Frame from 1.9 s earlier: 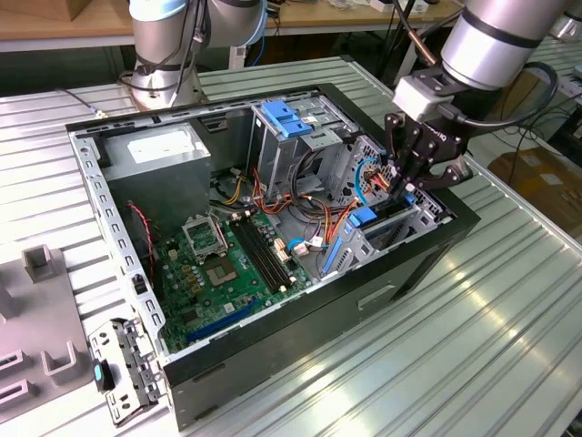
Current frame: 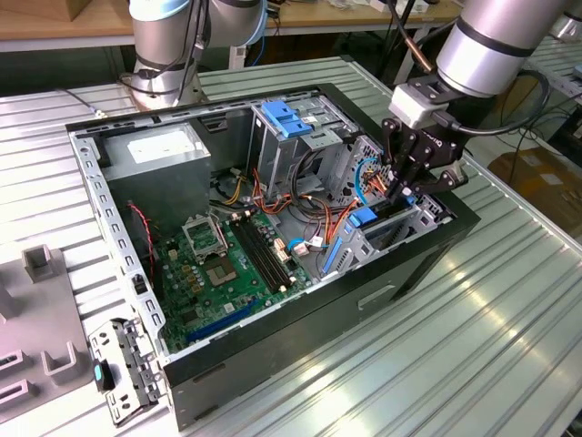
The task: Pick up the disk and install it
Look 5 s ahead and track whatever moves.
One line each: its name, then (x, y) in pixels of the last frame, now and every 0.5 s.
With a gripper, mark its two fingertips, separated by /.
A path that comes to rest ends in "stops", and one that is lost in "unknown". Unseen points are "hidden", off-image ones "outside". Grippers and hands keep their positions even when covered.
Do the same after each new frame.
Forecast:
gripper: (393, 196)/(396, 199) (392, 194)/(398, 200) (393, 187)/(402, 197) (396, 191)/(399, 193) (398, 192)/(398, 192) (399, 190)/(399, 190) (399, 190)/(399, 190) (398, 190)/(398, 190) (397, 190)/(397, 190) (400, 184)/(400, 184) (405, 175)/(405, 175)

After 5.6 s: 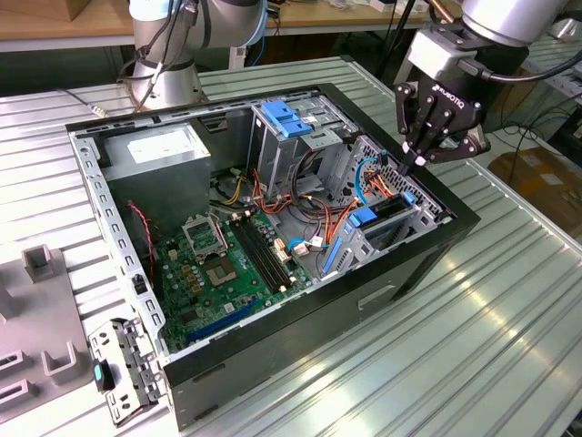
gripper: (407, 170)/(408, 171) (407, 170)/(408, 171) (405, 171)/(405, 171) (409, 162)/(410, 163) (407, 156)/(407, 156) (398, 150)/(398, 150) (390, 145)/(390, 145) (385, 143)/(385, 144) (387, 147)/(387, 147) (388, 147)/(388, 148) (383, 149)/(384, 149)

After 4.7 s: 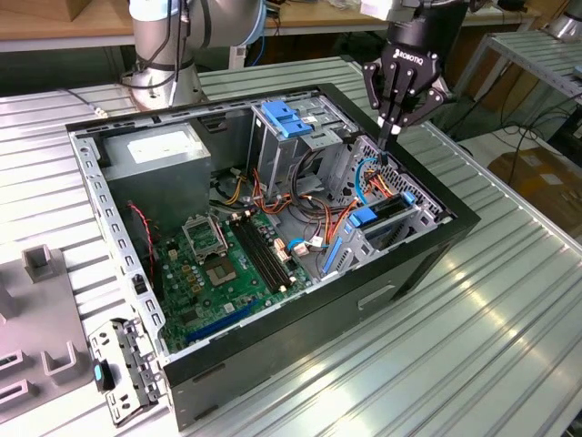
gripper: (386, 147)/(387, 147) (382, 150)/(385, 152) (387, 155)/(391, 157) (388, 154)/(392, 156) (390, 154)/(394, 156) (391, 154)/(396, 156) (387, 152)/(399, 157) (388, 147)/(400, 152) (387, 146)/(399, 151) (383, 150)/(395, 156) (380, 156)/(392, 162)

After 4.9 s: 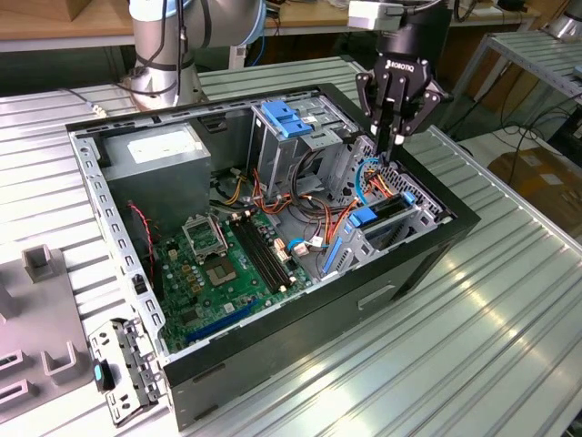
blue SATA cable: (366, 173) (366, 172) (366, 174) (365, 176) (363, 178) (360, 180) (359, 181) (359, 181) (361, 183) stops
gripper: (381, 154)/(393, 160) (383, 159)/(387, 161) (386, 163)/(389, 165) (386, 169)/(390, 170) (382, 171)/(385, 173) (377, 174)/(380, 176) (375, 175)/(378, 177) (375, 175)/(378, 177) (377, 180)/(381, 182) (382, 184)/(385, 186) (386, 184)/(389, 186)

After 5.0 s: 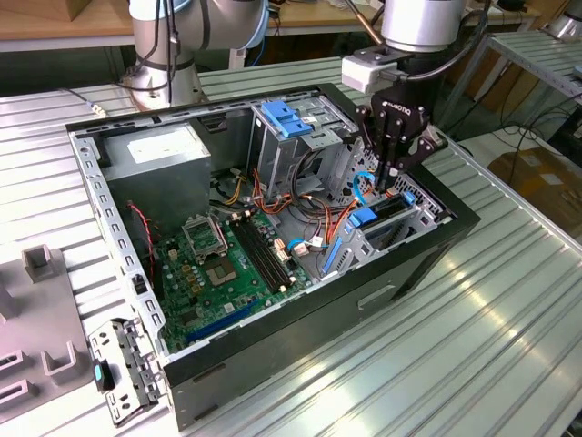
gripper: (386, 184)/(389, 186) (385, 185)/(388, 187) (385, 190)/(389, 193) (386, 194)/(389, 196) (386, 195)/(389, 198) (386, 196)/(390, 199) (388, 198)/(391, 201) (388, 199)/(391, 202) (387, 198)/(391, 201) (389, 196)/(392, 199) (385, 191)/(388, 194)

